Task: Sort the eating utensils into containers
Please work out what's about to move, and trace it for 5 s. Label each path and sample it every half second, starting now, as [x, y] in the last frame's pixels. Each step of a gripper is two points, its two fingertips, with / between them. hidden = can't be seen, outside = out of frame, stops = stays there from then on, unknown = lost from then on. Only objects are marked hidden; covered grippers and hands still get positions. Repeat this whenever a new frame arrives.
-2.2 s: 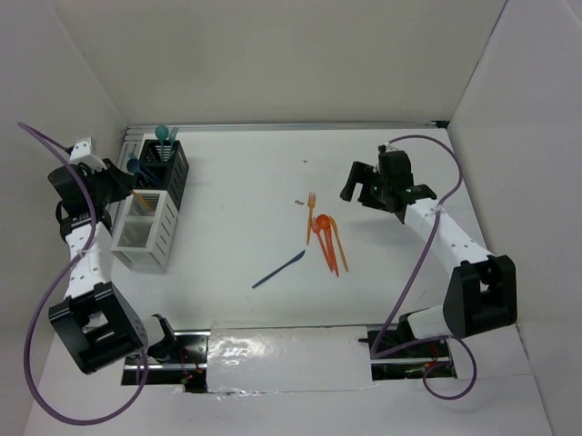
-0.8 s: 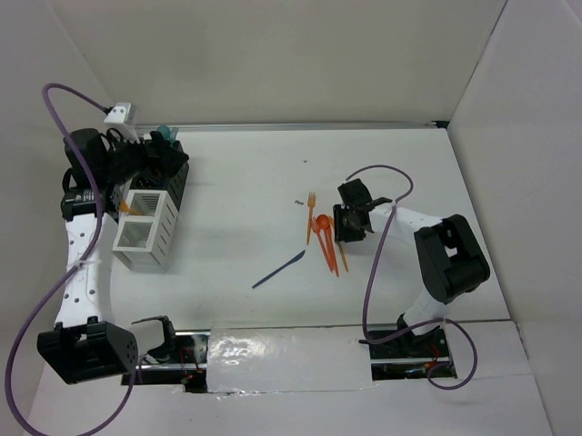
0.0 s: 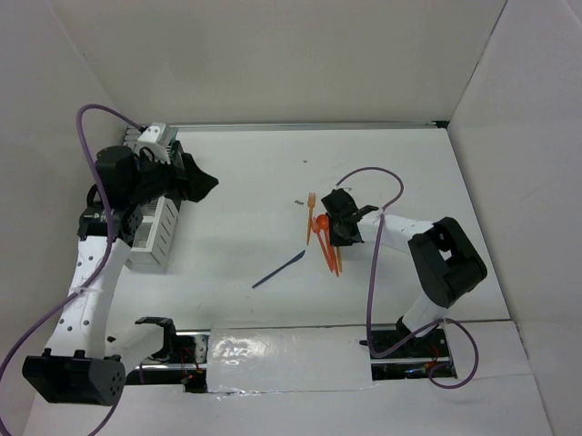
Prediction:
yellow-orange plastic spoon: hidden [130, 208] [130, 208] [130, 208] [130, 208] [130, 208] [130, 208] [132, 206] [140, 199] [140, 199] hidden
yellow-orange plastic knife: [336, 243] [328, 240] [312, 235] [301, 222] [220, 193] [123, 170] [128, 193] [132, 200] [134, 195] hidden hidden
robot's left gripper: [194, 174]/[218, 180] [258, 213]/[278, 210] [299, 207]/[317, 204] [311, 205]/[313, 205] [225, 160]/[225, 160] [114, 145]/[114, 145] [117, 162]/[117, 162] [112, 179]/[128, 173] [122, 129]/[146, 130] [205, 171]/[222, 178] [217, 200]/[233, 206]
robot's right gripper: [338, 244]/[338, 244] [326, 239]/[326, 239] [310, 232]/[310, 232] [306, 219]/[306, 219] [306, 199]/[335, 198] [313, 204]/[342, 205] [313, 204]/[342, 207] [318, 209]/[347, 213] [326, 234]/[351, 237] [323, 237]/[345, 238] [304, 200]/[318, 200]

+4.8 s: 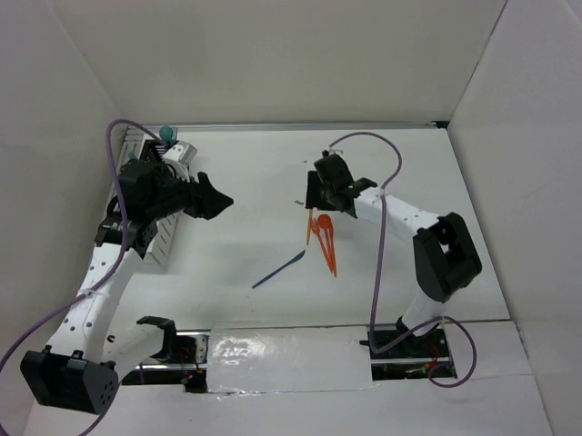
yellow-orange plastic fork: [310, 217] [310, 217] [309, 214] [281, 199] [272, 191] [275, 195] [264, 204] [239, 199] [168, 174] [126, 177] [122, 178]
robot's left gripper: [217, 193]/[232, 199] [214, 201]/[231, 207] [217, 204]/[234, 208] [249, 209]/[265, 207] [256, 201]/[272, 196] [228, 176]/[243, 172] [247, 185]/[261, 182] [254, 180]/[255, 180] [160, 145]/[162, 145] [113, 149]/[115, 149] [108, 159]/[110, 159]
robot's right gripper: [308, 204]/[326, 205] [310, 214]/[321, 214] [312, 212]/[312, 212] [277, 196]/[277, 196] [269, 188]/[269, 188] [272, 192]/[272, 192] [260, 201]/[260, 201] [251, 200]/[252, 199] [281, 166]/[308, 162] [317, 173]/[347, 175] [326, 186]/[356, 189]

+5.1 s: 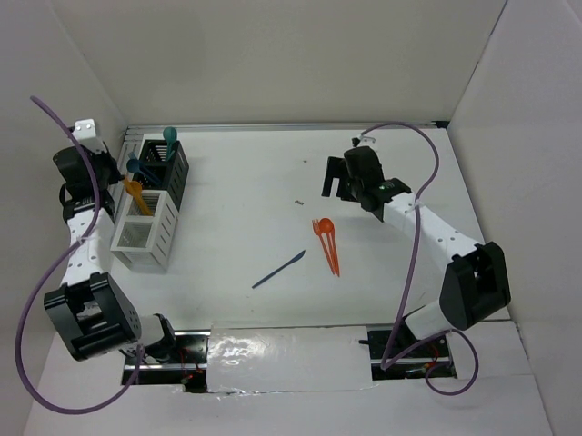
yellow-orange plastic fork: [122, 178] [129, 197] [133, 213] hidden [134, 213] stops
blue plastic knife: [279, 269] [279, 269] [279, 269] [279, 269] [279, 269] [279, 269] [279, 269] [280, 266] [286, 243] [290, 243] [293, 239]
robot's left gripper: [111, 160]/[113, 160] [115, 172]/[128, 170] [124, 148]/[148, 146] [217, 178]/[237, 183] [258, 249]/[270, 260] [259, 275]/[271, 285] [269, 269]/[277, 276] [279, 269]/[280, 270] [284, 245]/[285, 246] [288, 243]/[289, 243] [291, 242]/[291, 242]
robot's right gripper: [327, 187]/[357, 191] [333, 201]/[361, 208] [332, 219]/[358, 224] [327, 238]/[348, 239] [322, 234]/[342, 235] [334, 239]/[354, 242] [338, 239]/[358, 243] [337, 239]/[356, 243] [305, 228]/[327, 232] [293, 219]/[316, 222] [295, 208]/[295, 208]

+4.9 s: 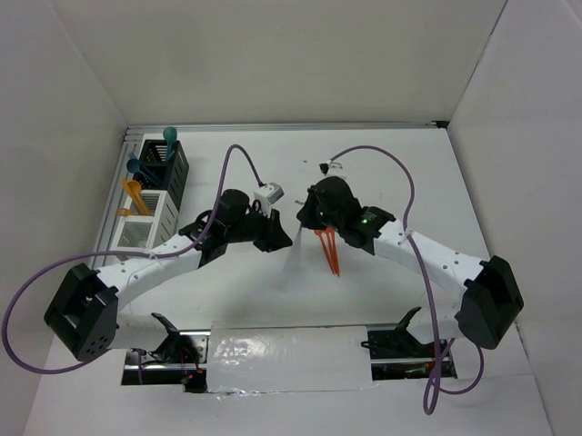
blue plastic knife: [296, 241] [283, 231] [274, 231] [215, 202] [122, 178] [117, 167] [126, 157] [139, 164] hidden hidden [145, 168]
robot's left gripper: [291, 241]/[291, 241] [277, 230]/[290, 238] [281, 228]/[284, 230] [263, 208]/[264, 208] [134, 175]/[135, 174] [123, 167]/[124, 166] [127, 146]/[128, 146] [124, 151]/[139, 145] [146, 116]/[166, 118] [219, 185]/[236, 191] [224, 198]/[241, 204]
robot's right gripper: [300, 214]/[300, 214] [280, 206]/[280, 206] [271, 207]/[271, 207] [280, 155]/[308, 161] [331, 176]/[358, 186] [331, 187]/[358, 196] [332, 195]/[360, 204] [330, 200]/[357, 208] [328, 228]/[352, 231] [327, 239]/[343, 240] [328, 239]/[338, 239]

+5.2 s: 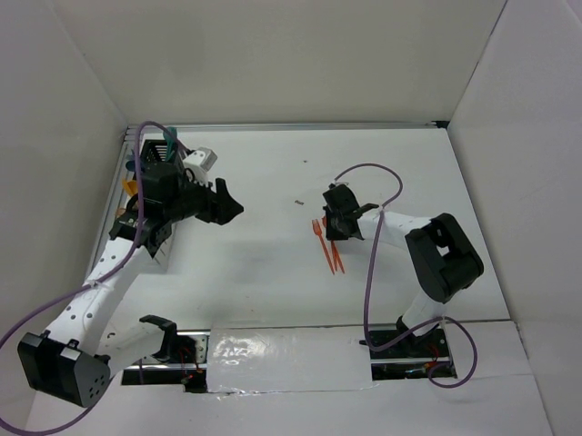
red-orange plastic spoon: [332, 241] [332, 243] [320, 226] [309, 226] [307, 229] [286, 215] [197, 185] [118, 184] [118, 209] [125, 223] [128, 229]
robot's left gripper: [227, 201]/[243, 207] [252, 217]/[267, 223] [277, 232]/[291, 234] [285, 213]/[299, 215] [296, 207]/[301, 207] [288, 197]/[289, 197] [140, 150]/[142, 150] [104, 169]/[106, 169] [97, 199]/[98, 199] [102, 210]/[104, 210] [89, 186]/[124, 177]
robot's right gripper: [330, 237]/[332, 236] [331, 239]/[333, 239] [316, 220]/[318, 220] [304, 221]/[306, 221] [300, 225]/[302, 225] [293, 212]/[319, 209] [322, 177]/[351, 184] [324, 190]/[353, 197] [324, 196]/[353, 202] [326, 216]/[355, 220] [326, 224]/[350, 227]

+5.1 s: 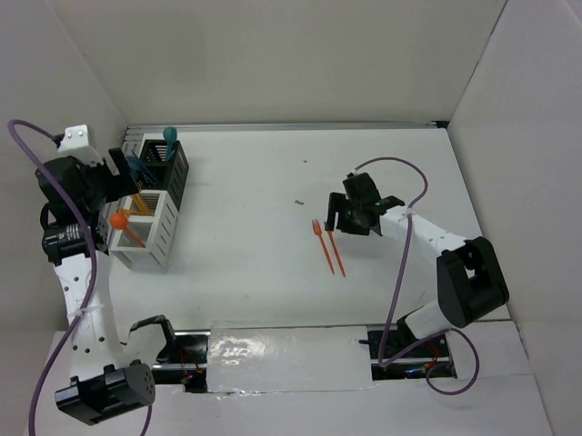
red-orange plastic fork: [323, 245] [323, 245] [323, 245] [323, 245] [323, 245] [321, 244] [310, 242] [299, 239] [290, 234] [218, 213] [134, 192]
robot's left gripper: [98, 176]/[133, 170] [200, 179]/[224, 187] [229, 195]/[251, 205] [239, 210]/[260, 219] [238, 210]/[260, 219] [243, 214]/[265, 221] [260, 224]/[281, 220] [278, 221]/[293, 217] [293, 220]/[295, 219] [220, 181]/[222, 180] [105, 189]/[107, 188]
robot's right gripper: [326, 228]/[349, 231] [329, 243]/[342, 244] [328, 245]/[339, 245] [316, 232]/[329, 230] [315, 244]/[325, 242] [320, 240]/[320, 240] [305, 242]/[305, 242] [293, 236]/[294, 236] [292, 230]/[292, 230] [301, 194]/[326, 192] [324, 188]/[352, 190]

